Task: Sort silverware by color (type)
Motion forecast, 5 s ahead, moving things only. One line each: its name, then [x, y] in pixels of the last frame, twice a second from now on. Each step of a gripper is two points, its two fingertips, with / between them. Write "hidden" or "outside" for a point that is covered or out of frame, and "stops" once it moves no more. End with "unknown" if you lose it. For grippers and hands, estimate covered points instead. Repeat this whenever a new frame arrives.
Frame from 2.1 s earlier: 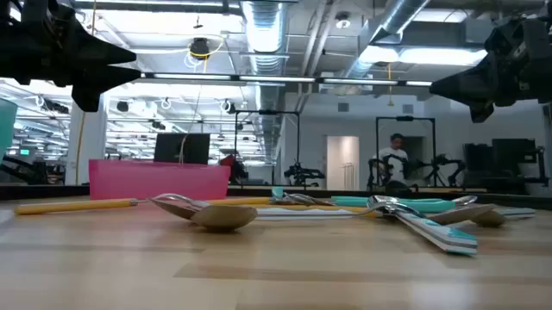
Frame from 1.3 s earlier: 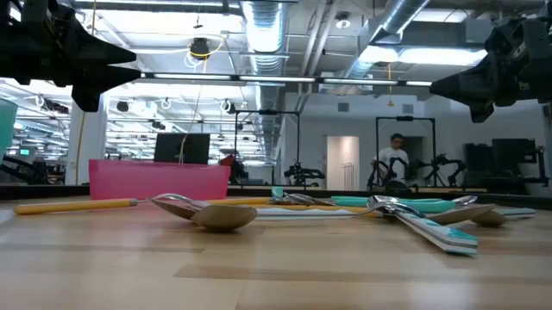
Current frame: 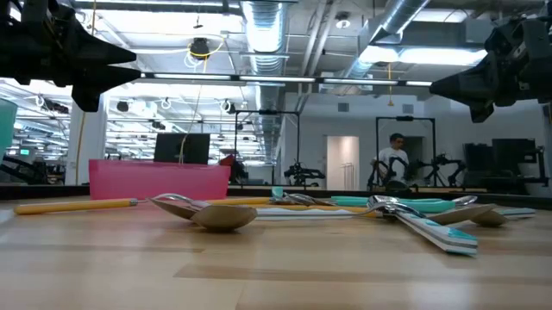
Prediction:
robot's left gripper: [139, 75]/[134, 60] [139, 75]/[134, 60] [139, 75]/[134, 60] [139, 75]/[134, 60] [139, 75]/[134, 60] [139, 76]/[135, 61] [139, 75]/[135, 60] [140, 61]/[135, 43] [138, 48]/[132, 27] [137, 33]/[130, 6] [128, 17]/outside
robot's right gripper: [430, 91]/[429, 93] [430, 91]/[429, 93] [430, 91]/[429, 93] [430, 91]/[429, 93] [430, 92]/[429, 93] [429, 90]/[428, 92] [428, 81]/[428, 83] [430, 62]/[429, 64] [430, 55]/[429, 58] [432, 14]/[428, 31] [419, 3]/[422, 13]

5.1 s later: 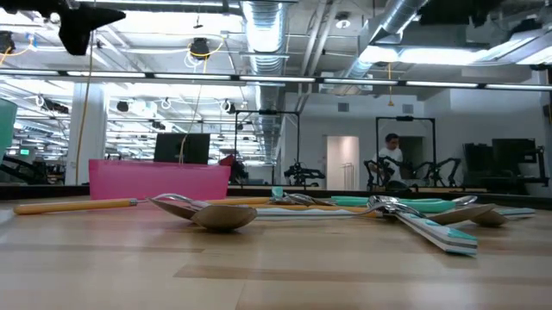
teal-handled spoon: [405, 201] [405, 201] [405, 201] [405, 201] [405, 201] [409, 202] [421, 203] [407, 172] [344, 95] [269, 44] [164, 27]
robot's left gripper: [126, 15]/outside [130, 8]/outside [128, 1]/outside [135, 17]/outside [142, 28]/[130, 6] [145, 35]/[135, 15] [146, 35]/[136, 15] [148, 33]/[139, 14] [157, 18]/outside [157, 18]/outside [154, 9]/outside
robot's right gripper: [413, 15]/[417, 22] [405, 83]/[406, 84] [402, 127]/[398, 125] [416, 169]/[406, 165] [424, 201]/[414, 195] [433, 214]/[422, 208] [431, 214]/[428, 212] [405, 188]/[404, 187] [331, 80]/[332, 83] [266, 25]/[268, 31] outside

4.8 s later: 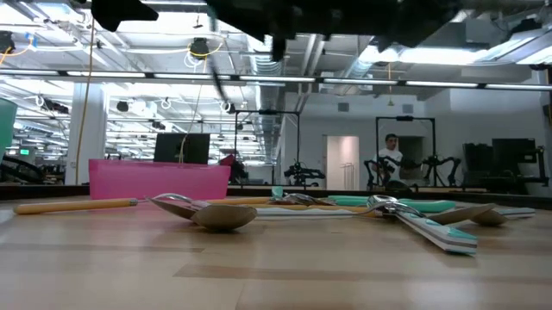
teal-handled spoon: [213, 36] [91, 14] hidden hidden hidden hidden hidden hidden hidden hidden hidden
robot's left gripper: [156, 16]/outside outside outside outside outside outside outside outside outside outside outside
robot's right gripper: outside/[204, 5] outside outside outside outside outside outside outside outside [137, 71]/[142, 88] [294, 70]/[289, 81]

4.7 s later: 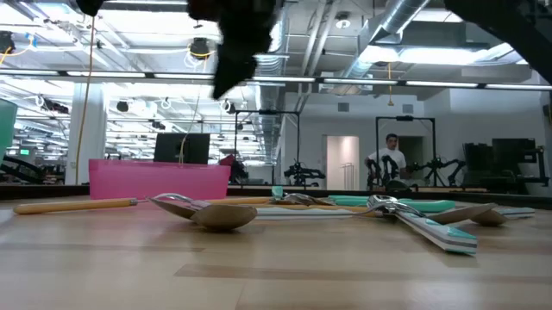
robot's left gripper: outside outside outside outside outside outside [137, 1]/outside [138, 2]/outside [138, 3]/outside [140, 8]/outside [140, 9]/outside
robot's right gripper: [215, 86]/[215, 97] [329, 64]/[319, 76] outside outside outside [394, 74]/[391, 78] [371, 118]/[371, 121] [365, 136]/[365, 139] [345, 157]/[346, 157] [324, 123]/[320, 131] [323, 160]/[316, 161]

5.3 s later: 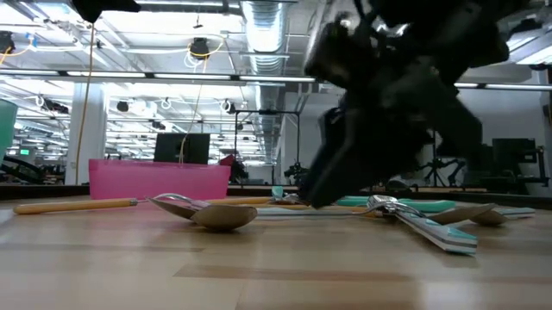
white-handled spoon: [326, 212] [329, 212] [333, 212] [324, 208] [305, 158] hidden hidden hidden hidden hidden hidden
wooden-handled spoon: [407, 213] [416, 215] [424, 218] stops
robot's right gripper: [306, 208]/[297, 198] [317, 246]/[310, 237] [320, 246]/[318, 244] [301, 218]/[300, 217] [277, 162]/[277, 163] [266, 102]/[265, 105] [338, 66]/[333, 70] outside outside outside outside

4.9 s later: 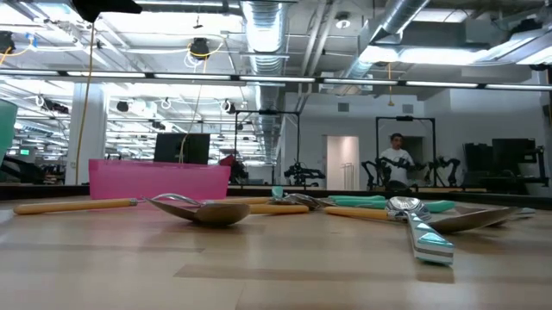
robot's right gripper: outside outside outside outside outside outside outside outside/[477, 20] [334, 35]/[341, 50] [328, 135]/[340, 139] [345, 170]/[359, 170]

